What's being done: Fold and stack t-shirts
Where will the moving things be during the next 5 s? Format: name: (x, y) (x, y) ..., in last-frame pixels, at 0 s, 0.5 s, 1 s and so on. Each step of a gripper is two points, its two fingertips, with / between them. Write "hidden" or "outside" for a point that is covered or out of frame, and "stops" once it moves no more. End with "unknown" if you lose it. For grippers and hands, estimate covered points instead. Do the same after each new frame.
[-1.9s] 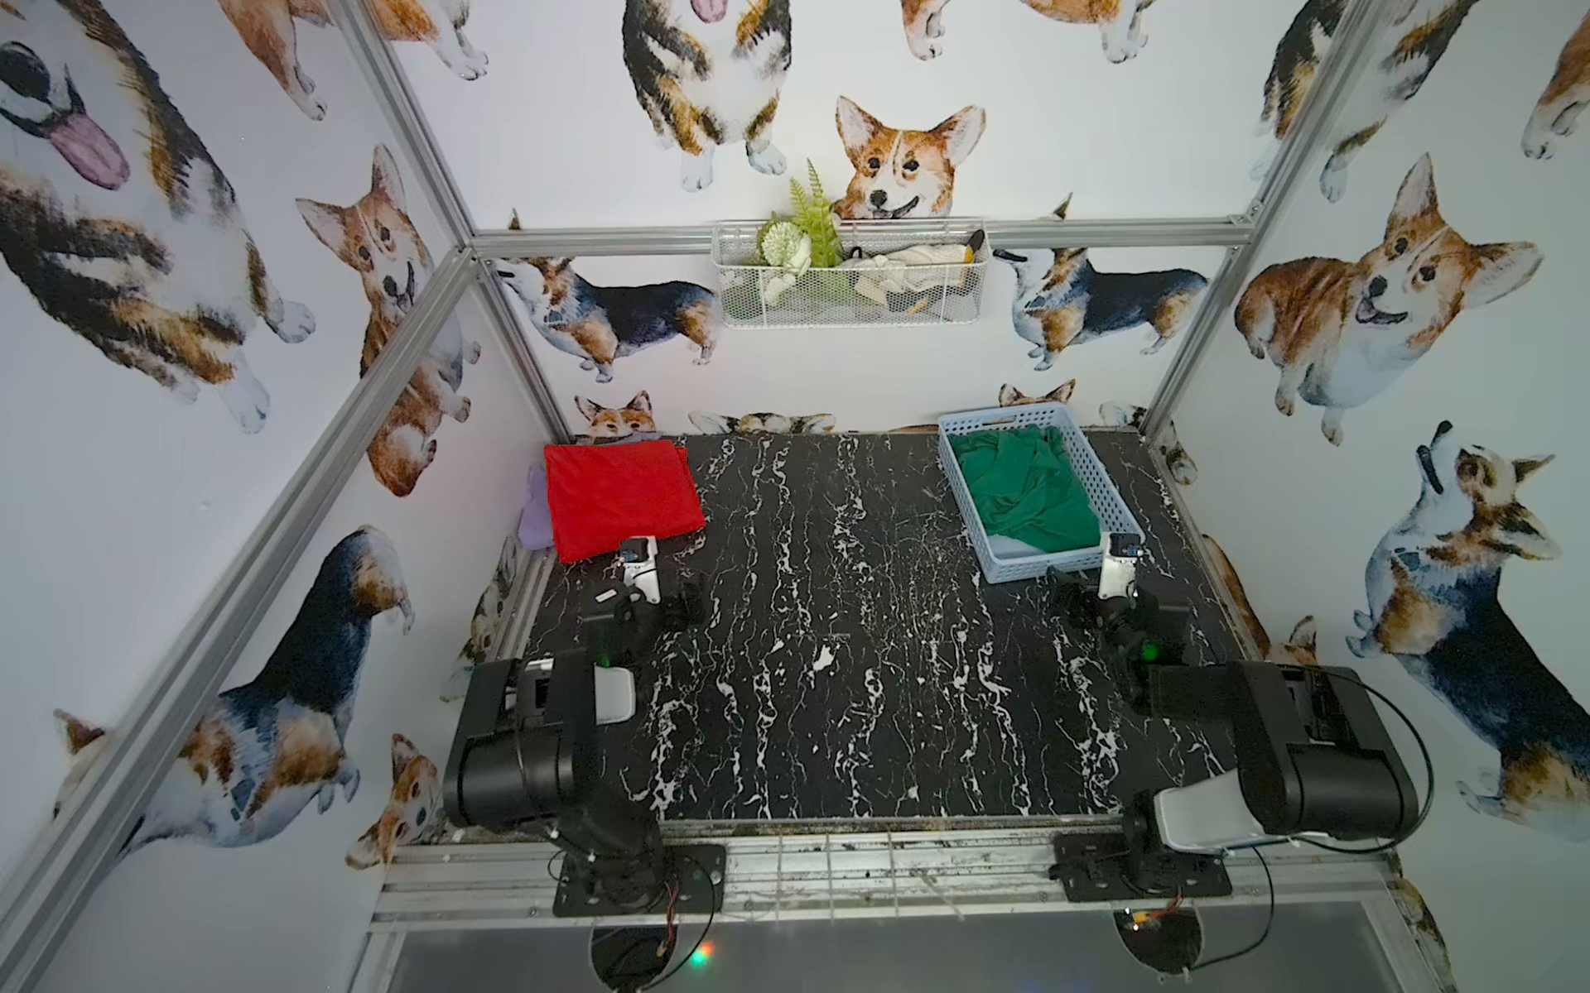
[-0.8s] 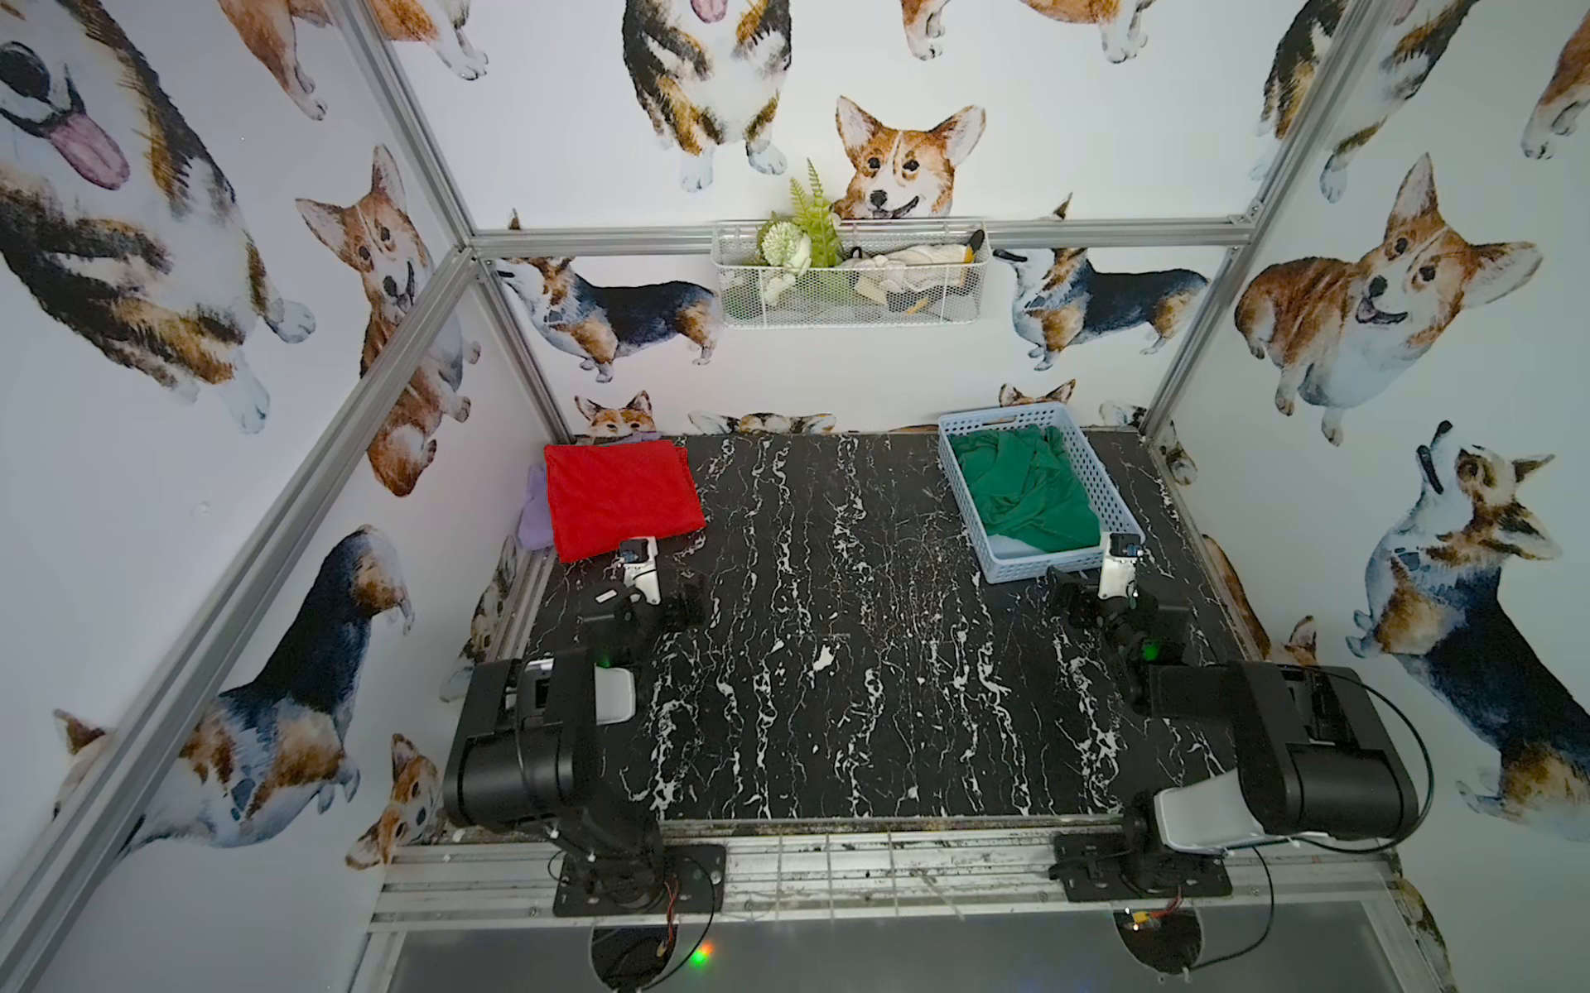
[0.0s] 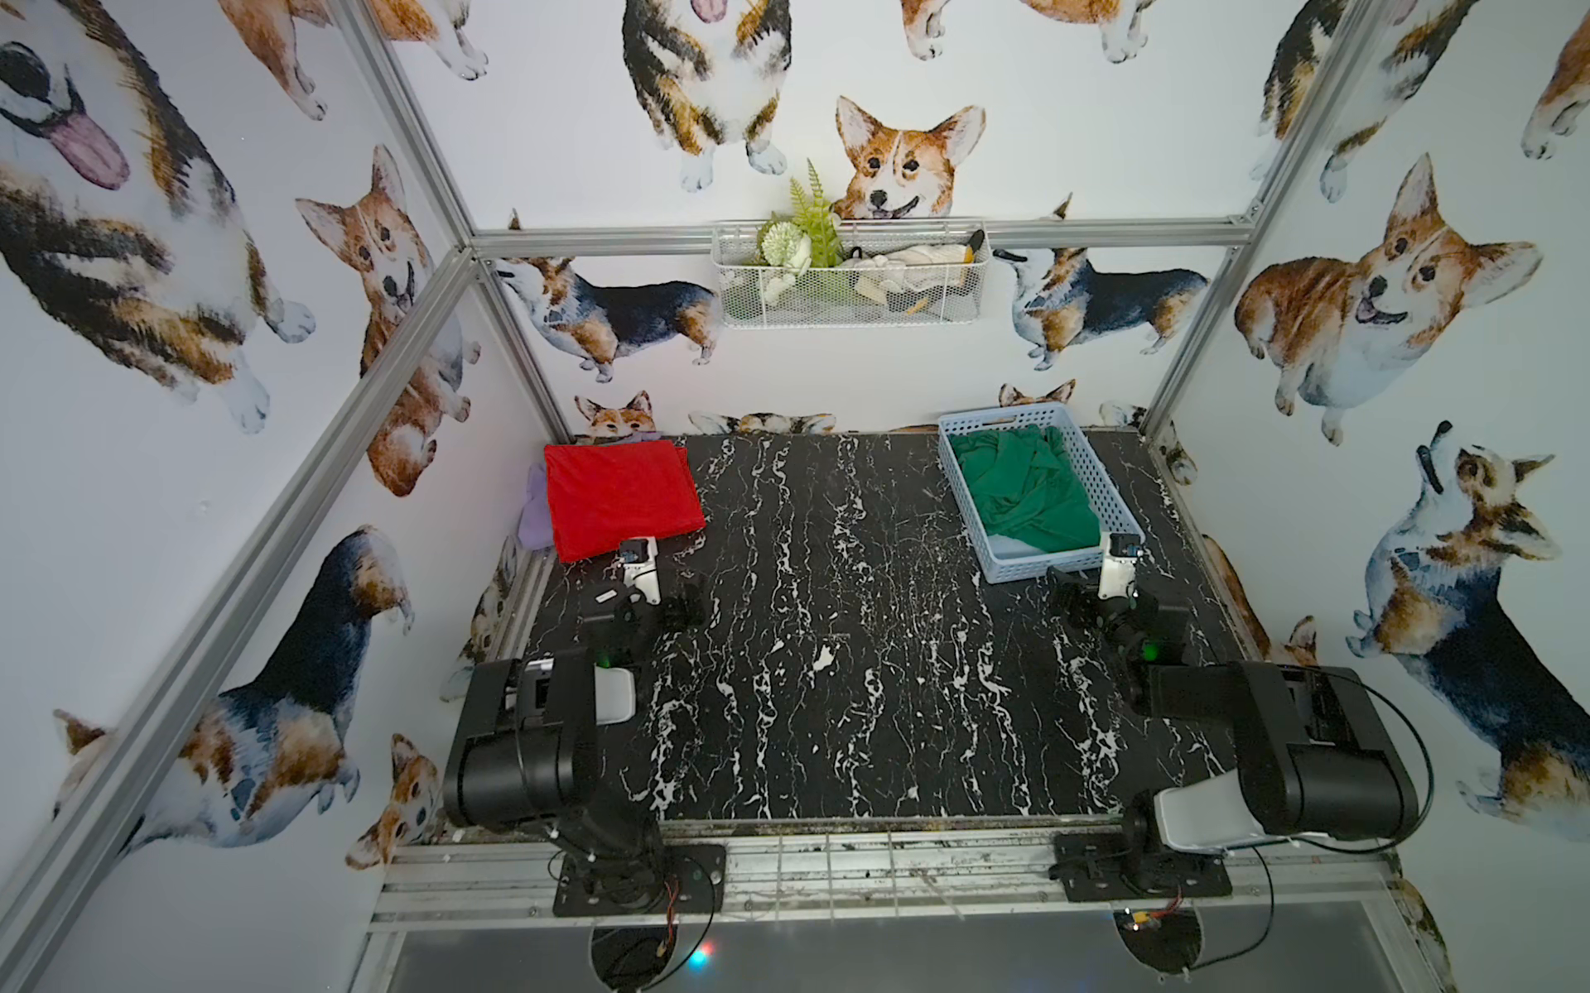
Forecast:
green t-shirt: (1026, 487) (1026, 487) (1026, 487) (1026, 487) (1026, 487) (1026, 487) (1036, 487) (1075, 487) (1106, 482) (1117, 477) (1118, 477)
light blue plastic basket: (1033, 492) (1033, 492) (1033, 492) (1033, 492) (1033, 492) (1034, 492) (1046, 491) (1085, 490) (1116, 484) (1129, 479) (1130, 479)
robot's left gripper: (645, 571)/(701, 574) (645, 570)/(701, 573) (653, 503)/(715, 508) (699, 527)/(750, 513) (779, 523)/(828, 525) (748, 563)/(805, 564) (749, 576)/(806, 577) (750, 577)/(806, 579) (757, 587)/(810, 584) (757, 572)/(812, 568) (734, 543)/(799, 536)
robot's right gripper: (1050, 571)/(1105, 570) (1053, 571)/(1110, 571) (1051, 504)/(1111, 511) (1049, 514)/(1113, 530) (979, 516)/(1024, 514) (981, 529)/(1002, 526) (991, 544)/(993, 544) (1039, 544)/(1042, 544) (1065, 536)/(1068, 535) (1080, 524)/(1082, 524) (1049, 519)/(1108, 515)

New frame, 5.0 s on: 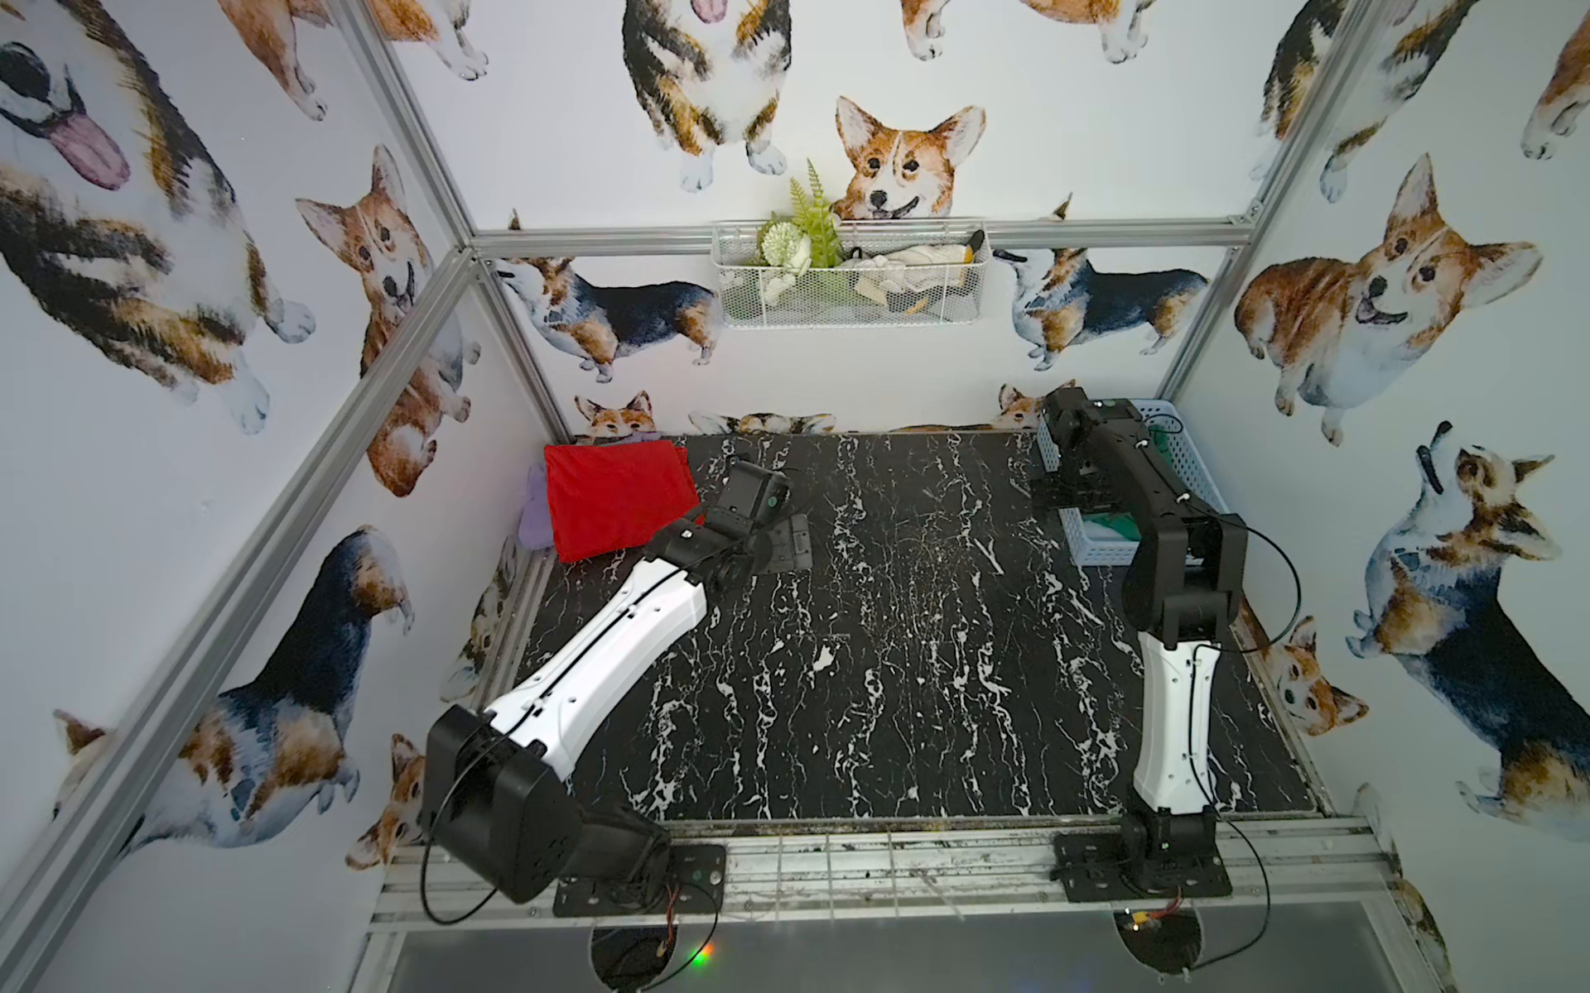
robot's left gripper: (733, 543)/(799, 537) (733, 536)/(800, 542) (722, 531)/(789, 539) (713, 548)/(788, 549) (711, 615)/(781, 614) (705, 623)/(775, 620) (705, 626)/(774, 622) (716, 637)/(782, 637) (710, 650)/(776, 652) stops
robot's right gripper: (1049, 519)/(1108, 515) (1053, 516)/(1114, 513) (1053, 518)/(1115, 515) (1051, 540)/(1113, 541) (1063, 567)/(1102, 573) (1060, 543)/(1097, 551) (1056, 545)/(1098, 554) (1065, 448)/(1097, 461) (1073, 465)/(1106, 481) (1079, 498)/(1109, 511) (1096, 485)/(1097, 486)

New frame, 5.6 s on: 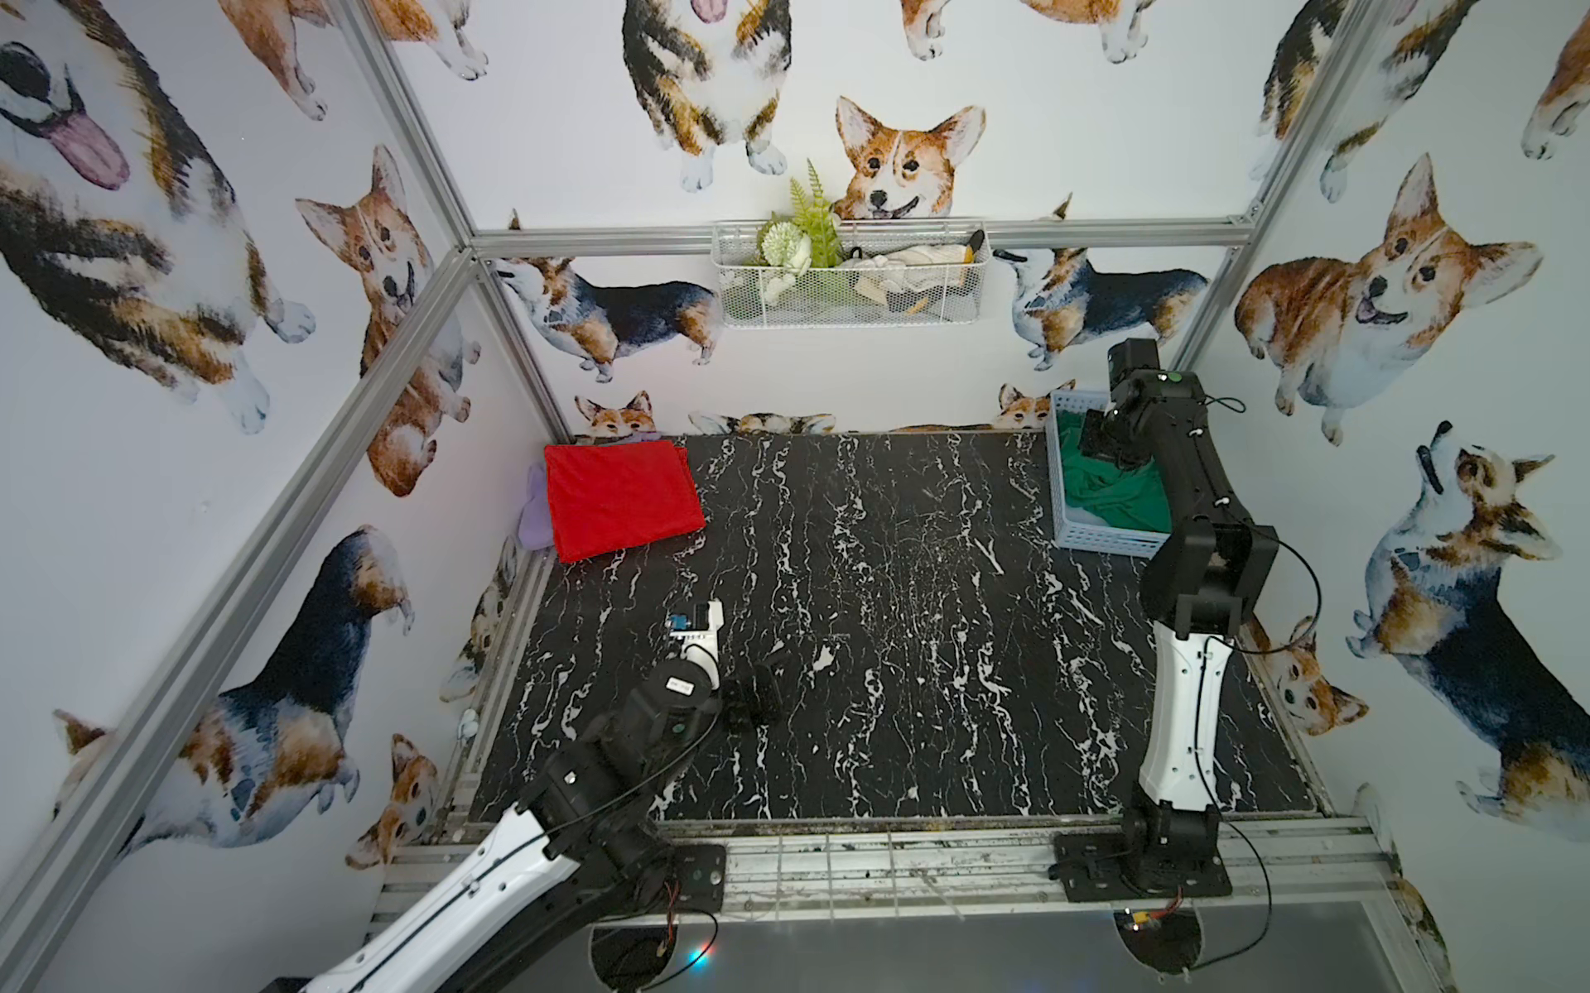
green t-shirt: (1120, 472) (1120, 472) (1120, 472) (1117, 463) (1113, 457) (1004, 524) (966, 623) stops
robot's left gripper: (729, 654)/(791, 657) (723, 658)/(785, 661) (723, 663)/(784, 666) (725, 667)/(784, 669) (732, 670)/(791, 672) (742, 672)/(799, 673) (760, 653)/(819, 655) (835, 613)/(894, 617) (878, 620)/(934, 624) (890, 614)/(945, 620) (860, 590)/(918, 589)
robot's right gripper: (1092, 449)/(1113, 455) (1092, 495)/(1123, 503) (1105, 513)/(1116, 517) (1114, 497)/(1116, 498) (1089, 399)/(1091, 399) (1021, 369)/(1024, 368) (977, 489)/(1043, 482) (996, 596)/(1058, 603) (997, 617)/(1059, 626) (1002, 617)/(1060, 626) (1010, 617)/(1069, 627)

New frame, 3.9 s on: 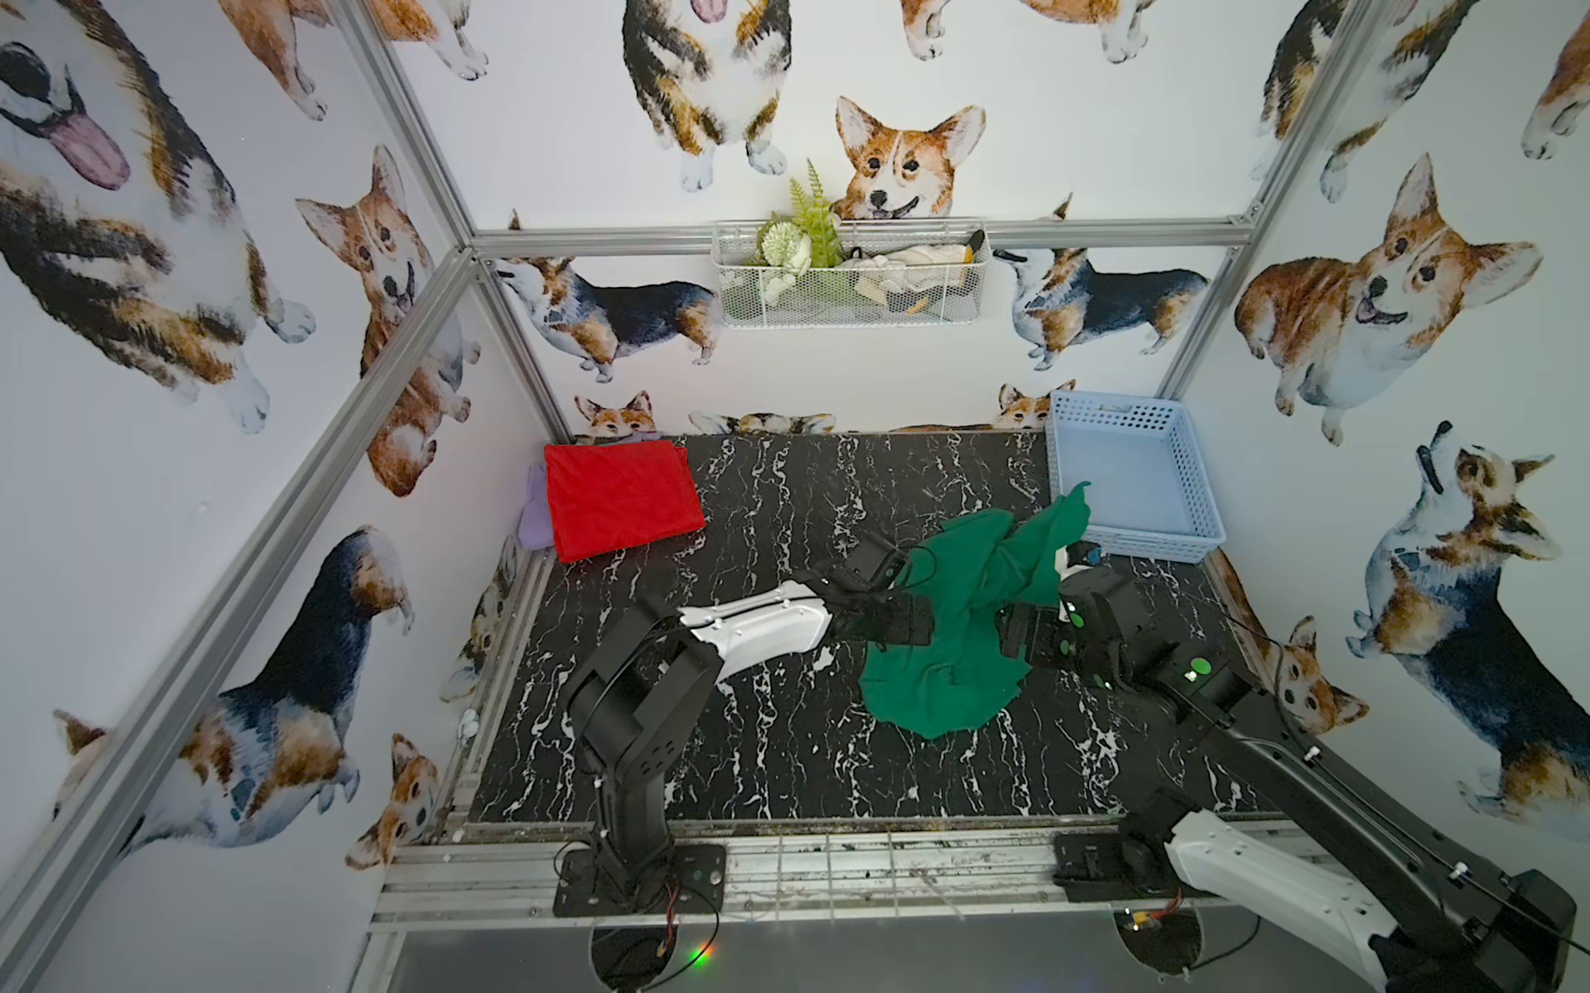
robot's left gripper: (876, 620)/(931, 624) (890, 615)/(945, 620) (874, 597)/(931, 600) (805, 574)/(861, 566) (829, 558)/(889, 567) (843, 550)/(903, 572) (838, 550)/(902, 568) (798, 565)/(865, 568) (845, 582)/(890, 585) (862, 583)/(897, 586) (875, 579)/(877, 580)
robot's right gripper: (997, 616)/(1059, 625) (1001, 617)/(1060, 626) (1009, 617)/(1068, 626) (1012, 618)/(1071, 628) (1024, 623)/(1090, 635) (1033, 621)/(1102, 635) (1070, 627)/(1145, 647) (1046, 639)/(1118, 652) stops

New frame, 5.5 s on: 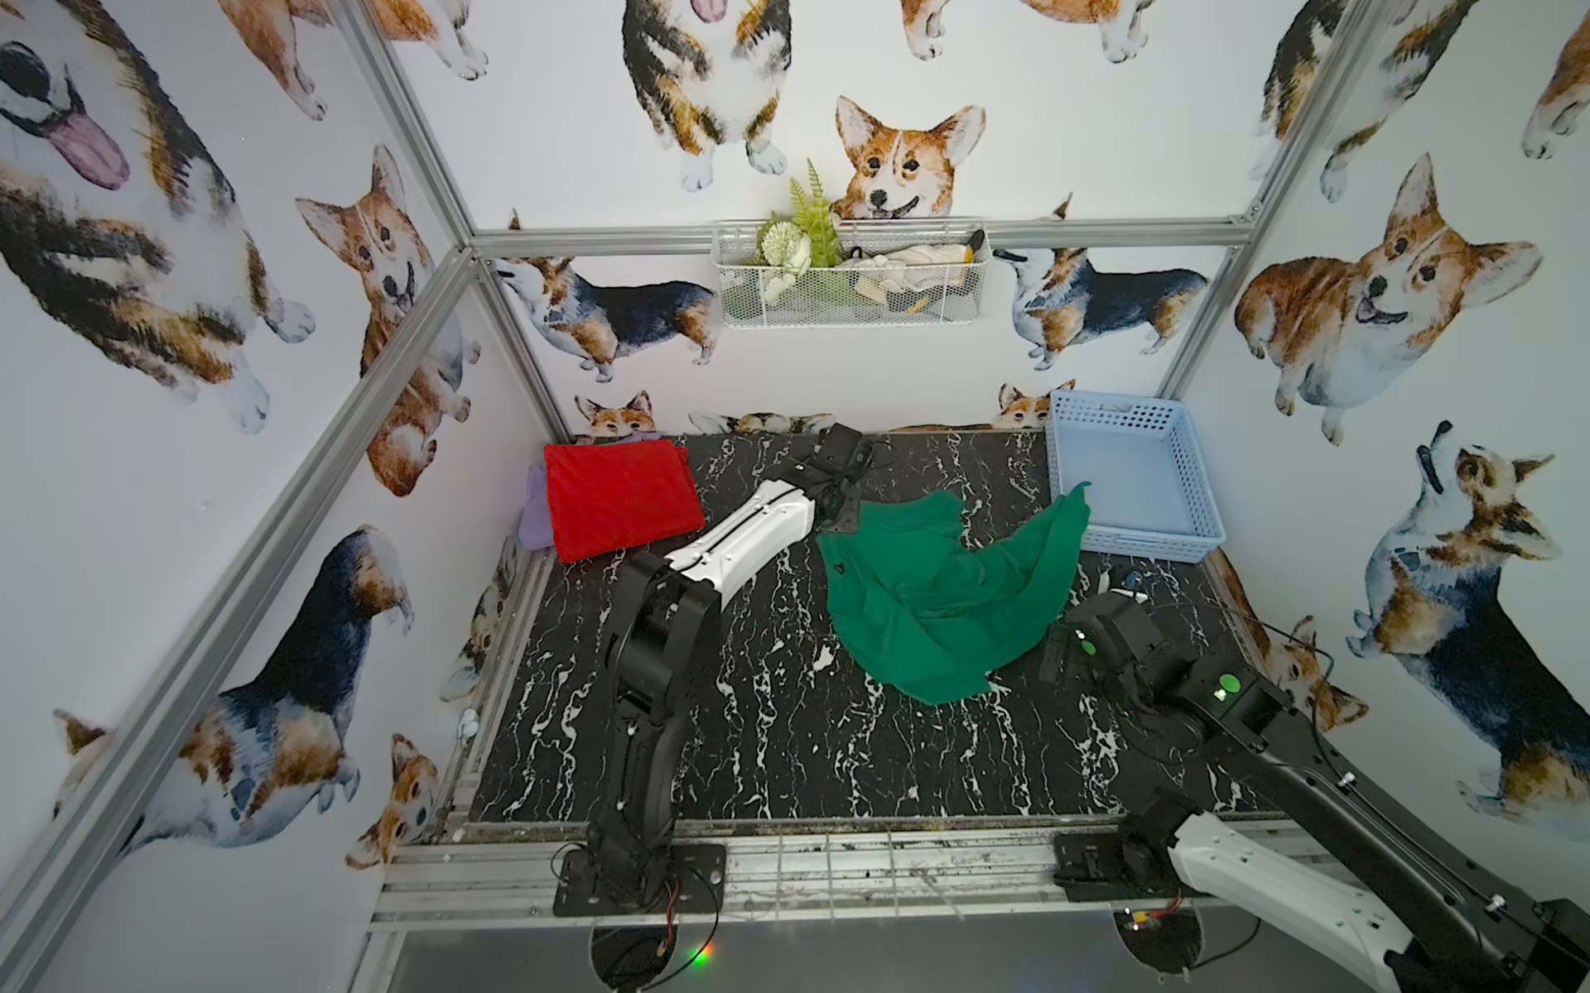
green t-shirt: (942, 591) (912, 566) (896, 551) (887, 541) (887, 541) (887, 543) (885, 547) (881, 555) (877, 564) stops
robot's left gripper: (824, 511)/(827, 512) (761, 463)/(763, 463) (732, 464)/(779, 462) (836, 588)/(874, 593) (852, 615)/(888, 624) (868, 625)/(870, 625) (870, 646)/(872, 646) (829, 683)/(866, 696) (758, 668)/(799, 670) (786, 656)/(818, 658) (835, 700)/(868, 708)

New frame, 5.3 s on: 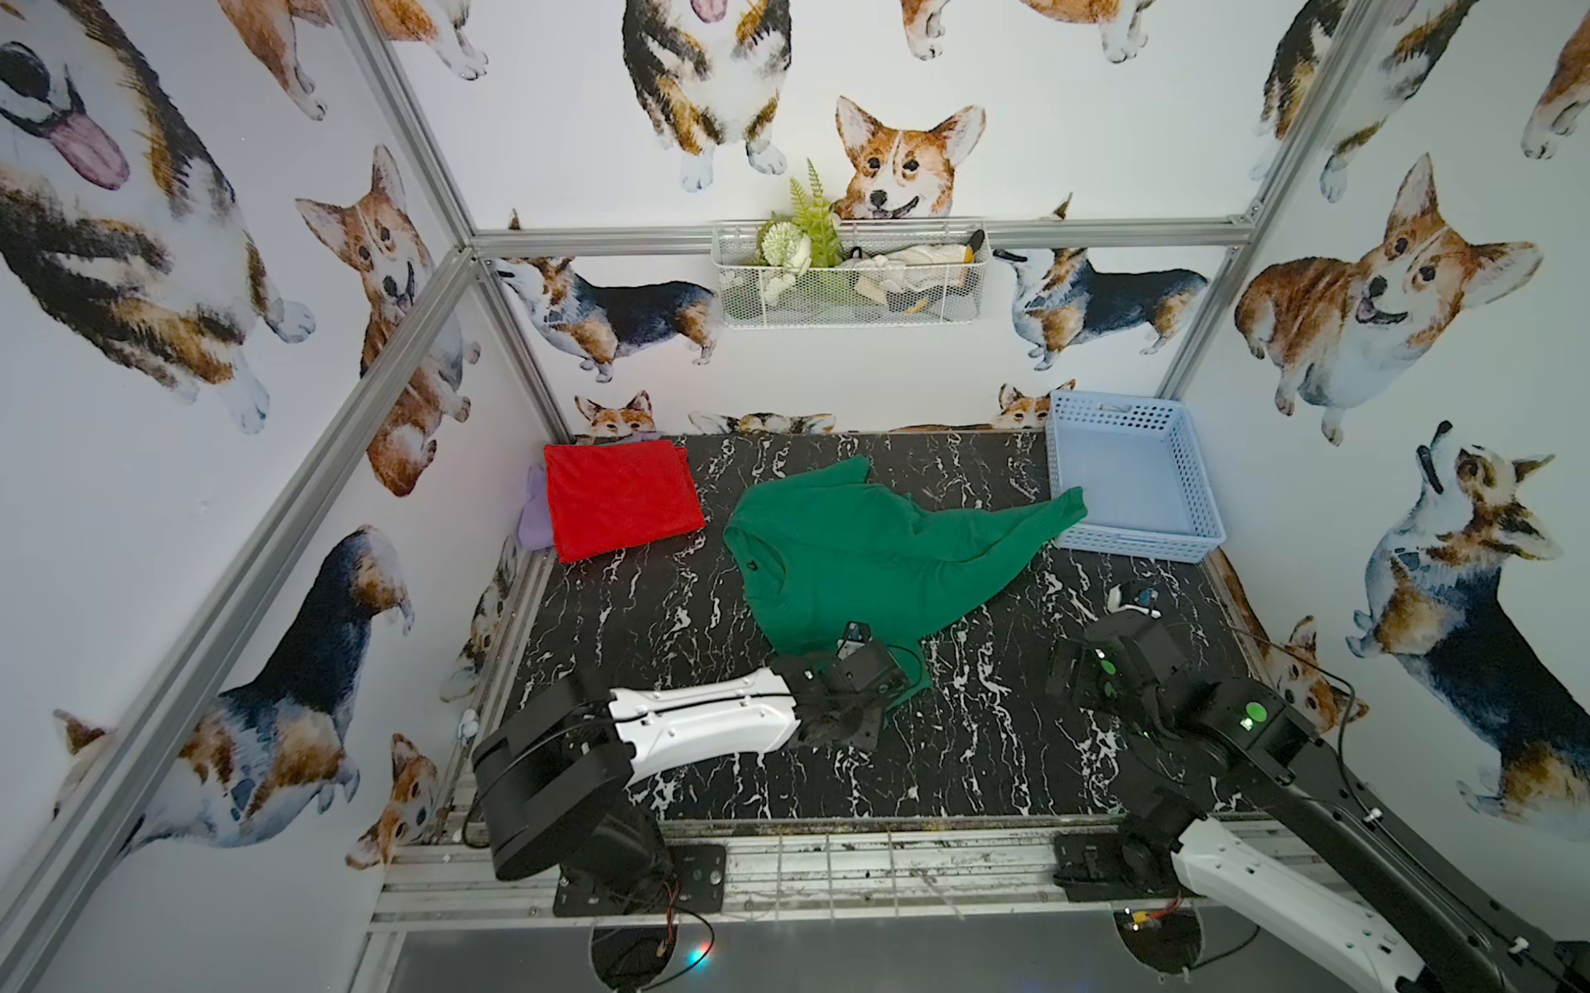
green t-shirt: (874, 568) (874, 568) (859, 561) (847, 572) (843, 579) (842, 581) (842, 581) (844, 579) (859, 563) (901, 604) (950, 660)
robot's left gripper: (841, 710)/(876, 720) (864, 719)/(865, 719) (774, 647)/(777, 647) (711, 662)/(714, 662) (729, 669)/(732, 669) (731, 674)/(734, 674) (728, 674)/(731, 674) (728, 672)/(730, 672) (726, 619)/(729, 619) (708, 599)/(711, 600) (658, 560)/(661, 561)
robot's right gripper: (1048, 654)/(1118, 670) (1049, 654)/(1118, 670) (1037, 647)/(1107, 661) (1011, 590)/(1064, 598) (987, 571)/(1018, 575) (975, 562)/(1000, 565) (991, 566)/(996, 567) (1012, 543)/(1013, 543) (1051, 496)/(1053, 497) (1180, 499)/(1182, 499) (1237, 519)/(1239, 519)

